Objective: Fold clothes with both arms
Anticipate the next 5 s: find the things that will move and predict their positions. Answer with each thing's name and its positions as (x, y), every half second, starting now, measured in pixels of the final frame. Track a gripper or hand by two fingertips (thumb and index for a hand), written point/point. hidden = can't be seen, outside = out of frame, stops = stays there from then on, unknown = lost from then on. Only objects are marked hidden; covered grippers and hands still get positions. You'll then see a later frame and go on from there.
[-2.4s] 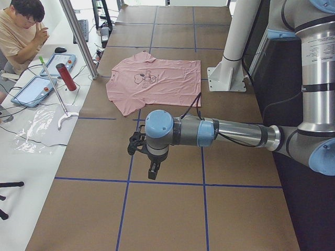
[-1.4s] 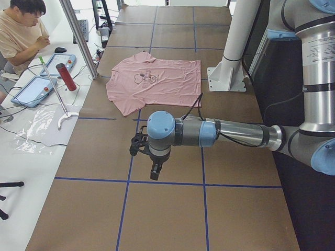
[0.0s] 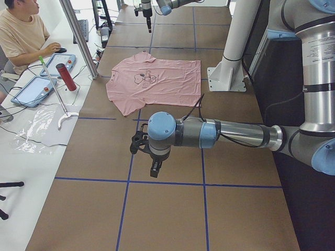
person's hand: (55, 49)/(61, 46) (55, 49)/(61, 46) (55, 49)/(61, 46) (55, 49)/(61, 46) (56, 49)/(62, 47) (59, 48)/(66, 49) stops
robot's left gripper: (156, 173)/(162, 154) (153, 171)/(160, 153) (153, 171)/(160, 153) (154, 170)/(161, 151) (154, 169)/(161, 151) (154, 169)/(161, 151) (155, 168)/(162, 149) (155, 167)/(162, 149) (152, 157)/(159, 139) (134, 130)/(140, 115) (122, 118)/(127, 106)
robot's right gripper: (151, 32)/(151, 28) (144, 48)/(145, 44) (143, 52)/(145, 49) (143, 52)/(144, 49) (143, 52)/(144, 50) (142, 52)/(142, 51) (140, 54)/(140, 54) (137, 62)/(137, 62) (135, 65)/(137, 62) (136, 58)/(140, 54) (146, 43)/(150, 41)

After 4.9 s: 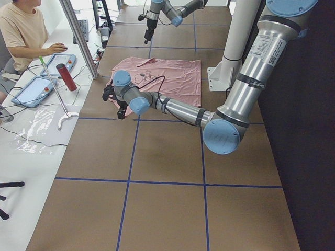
robot's left gripper: (123, 118)/(128, 105) (121, 117)/(124, 106) (123, 118)/(125, 109) (123, 118)/(125, 111) (124, 117)/(125, 113) (124, 110)/(124, 109) (126, 95)/(126, 95) (125, 90)/(125, 90) (125, 89)/(125, 88) (135, 85)/(135, 77) (142, 83)/(141, 75)
robot's right gripper: (145, 44)/(149, 42) (148, 39)/(152, 37) (148, 38)/(151, 36) (147, 38)/(151, 36) (147, 39)/(151, 36) (147, 39)/(151, 37) (147, 40)/(151, 37) (147, 40)/(151, 38) (148, 40)/(151, 38) (151, 45)/(156, 44) (172, 57)/(177, 56)

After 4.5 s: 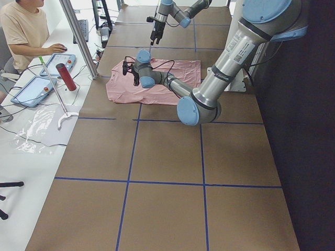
robot's left gripper: (135, 85)/(135, 77) (142, 83)/(142, 75) (143, 85)/(143, 76) (143, 85)/(143, 76) (143, 85)/(143, 76) (143, 85)/(143, 76) (145, 85)/(145, 75) (170, 88)/(168, 78) (191, 99)/(187, 90) (199, 106)/(194, 98) (199, 108)/(195, 101)
robot's right gripper: (152, 45)/(157, 45) (173, 58)/(177, 56) (192, 64)/(196, 61) (194, 63)/(199, 59) (196, 63)/(200, 60) (198, 63)/(199, 62) (199, 61)/(199, 61) stops

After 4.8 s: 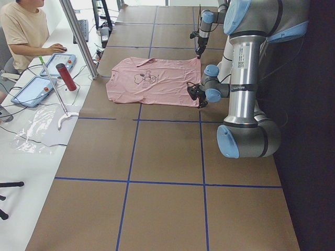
pink t-shirt: (154, 82) (154, 82) (154, 81) (156, 80) (157, 80) (155, 80) (152, 80) (146, 80) (143, 80) stops
robot's left gripper: (199, 108)/(195, 101) (199, 108)/(196, 102) (199, 106)/(197, 103) (200, 102)/(200, 102) (208, 93)/(208, 93) (203, 84)/(203, 84) (173, 87)/(173, 86) (149, 96)/(149, 95) (134, 97)/(134, 97) (128, 97)/(128, 97) (128, 100)/(128, 99)
robot's right gripper: (198, 59)/(198, 59) (198, 59)/(198, 59) (198, 59)/(198, 59) (198, 57)/(199, 57) (199, 51)/(200, 51) (192, 47)/(192, 47) (164, 51)/(164, 51) (142, 50)/(143, 50) (135, 56)/(135, 56) stops

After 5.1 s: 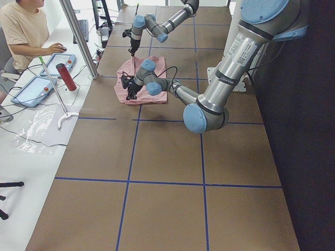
pink t-shirt: (141, 81) (141, 81) (141, 81) (141, 81) (141, 81) (141, 81) (141, 81) (151, 77) (163, 72) (177, 70) (185, 68)
robot's left gripper: (128, 100)/(128, 100) (128, 100)/(127, 97) (129, 95)/(128, 91) (131, 95)/(130, 91) (131, 95)/(130, 90) (131, 95)/(130, 90) (131, 95)/(130, 90) (132, 93)/(130, 89) (137, 86)/(136, 82) (146, 78)/(145, 72) (160, 82)/(158, 71)
robot's right gripper: (132, 56)/(133, 56) (131, 57)/(133, 55) (139, 53)/(144, 49) (154, 55)/(160, 52) (159, 58)/(164, 56) (161, 60)/(165, 57) (163, 59)/(163, 59) (167, 56)/(167, 56) (192, 51)/(192, 51) (214, 51)/(214, 51) (212, 51)/(214, 47)

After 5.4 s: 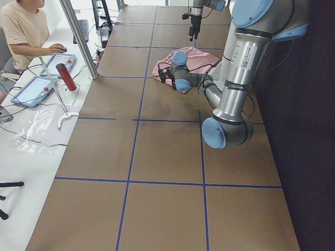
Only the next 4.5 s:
pink t-shirt: (185, 68) (185, 68) (185, 68) (185, 68) (185, 68) (181, 69) (176, 71) (170, 72) (163, 76) (155, 79)
robot's left gripper: (173, 88)/(169, 77) (183, 91)/(179, 83) (184, 92)/(180, 85) (184, 94)/(181, 87) (186, 94)/(183, 89) (185, 91)/(184, 91) (174, 89)/(174, 89) (142, 85)/(142, 85) (122, 88)/(122, 88) (123, 89)/(123, 84)
robot's right gripper: (192, 42)/(196, 40) (177, 39)/(181, 37) (173, 39)/(177, 37) (172, 39)/(176, 38) (172, 40)/(176, 38) (172, 40)/(176, 38) (172, 40)/(176, 38) (171, 40)/(176, 38) (171, 42)/(176, 40) (176, 52)/(181, 49)

